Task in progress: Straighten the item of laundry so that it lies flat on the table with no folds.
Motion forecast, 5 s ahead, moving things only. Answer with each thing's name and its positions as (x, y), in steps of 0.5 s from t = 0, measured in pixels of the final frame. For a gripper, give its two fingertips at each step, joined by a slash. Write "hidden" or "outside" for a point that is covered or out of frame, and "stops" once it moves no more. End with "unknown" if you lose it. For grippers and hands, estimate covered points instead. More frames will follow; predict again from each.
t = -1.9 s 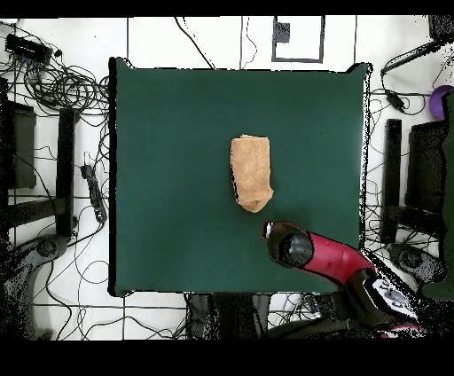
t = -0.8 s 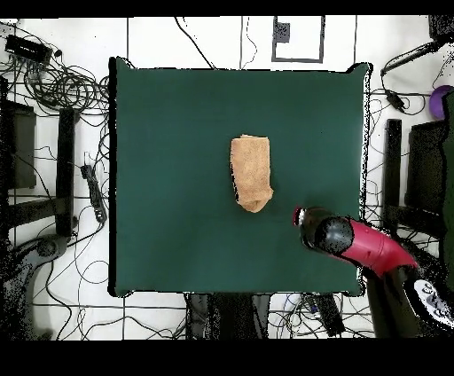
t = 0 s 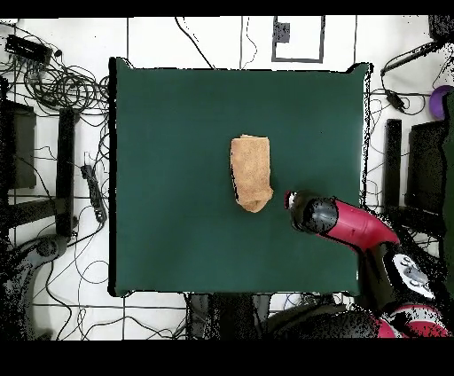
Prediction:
tan towel: (252, 172) (250, 172) (250, 172) (249, 172) (247, 172) (231, 169) (217, 161) (211, 155) (208, 154) stops
gripper: (293, 198)/(306, 200) (273, 188)/(286, 191) (274, 187)/(287, 190) (271, 187)/(284, 190) (267, 182)/(279, 187) (247, 180)/(257, 187) (215, 180)/(225, 189) (209, 182)/(218, 191) (216, 180)/(225, 190) (207, 191)/(213, 203) (191, 193)/(194, 206)

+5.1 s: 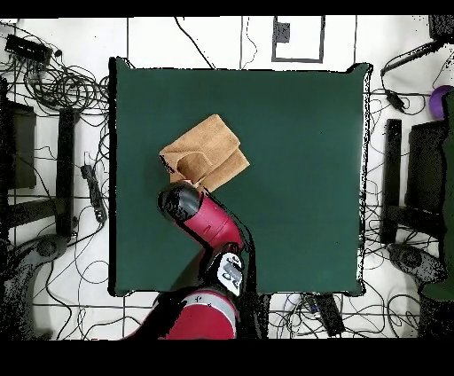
tan towel: (205, 154) (204, 154) (193, 160) (186, 164) stops
gripper: (190, 191)/(192, 204) (181, 188)/(180, 201) (153, 179)/(147, 192) (123, 196)/(118, 210) (134, 206)/(131, 220) (191, 203)/(190, 217) (233, 185)/(231, 198) (233, 179)/(232, 192) stops

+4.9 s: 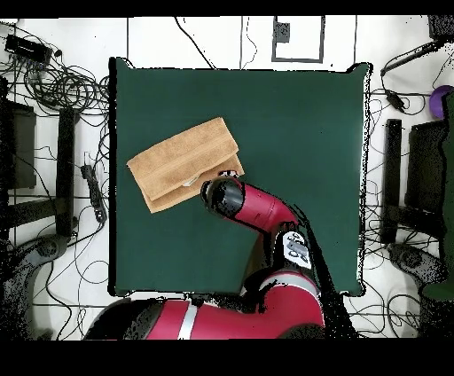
gripper: (233, 180)/(233, 193) (233, 176)/(234, 189) (233, 171)/(234, 184) (233, 167)/(234, 181) (227, 173)/(227, 186) (227, 173)/(227, 183) (227, 179)/(227, 179) (228, 179)/(228, 179) (230, 181)/(230, 181) (231, 181)/(231, 181) (234, 183)/(234, 183)

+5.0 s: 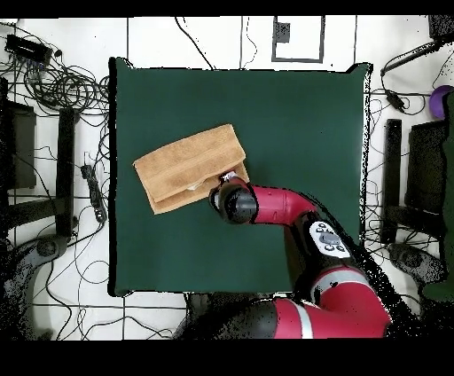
tan towel: (192, 169) (215, 180) (236, 190) (262, 205) (287, 222) (297, 231) stops
gripper: (233, 183)/(233, 183) (249, 190)/(249, 190) (272, 199)/(272, 199) (294, 211)/(294, 211) (324, 240)/(324, 240) (335, 250)/(341, 262) (335, 249)/(341, 261) (334, 249)/(341, 261) (331, 249)/(338, 260) (332, 248)/(339, 260) (336, 247)/(343, 259)

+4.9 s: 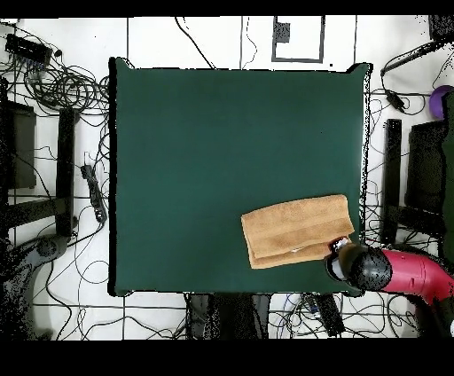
gripper: (337, 247)/(344, 259) (323, 247)/(329, 259) (310, 243)/(317, 255) (310, 243)/(318, 254) (310, 243)/(318, 254) (310, 242)/(317, 254) (310, 242)/(318, 253) (310, 242)/(318, 253) (310, 242)/(318, 253) (307, 240)/(314, 251) (306, 238)/(313, 250)

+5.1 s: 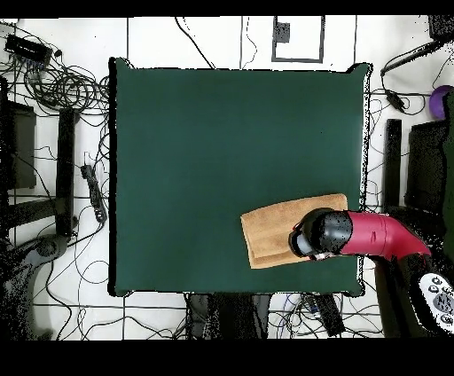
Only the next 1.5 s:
gripper: (305, 239)/(313, 251) (299, 235)/(306, 247) (292, 228)/(299, 239) (293, 228)/(301, 238)

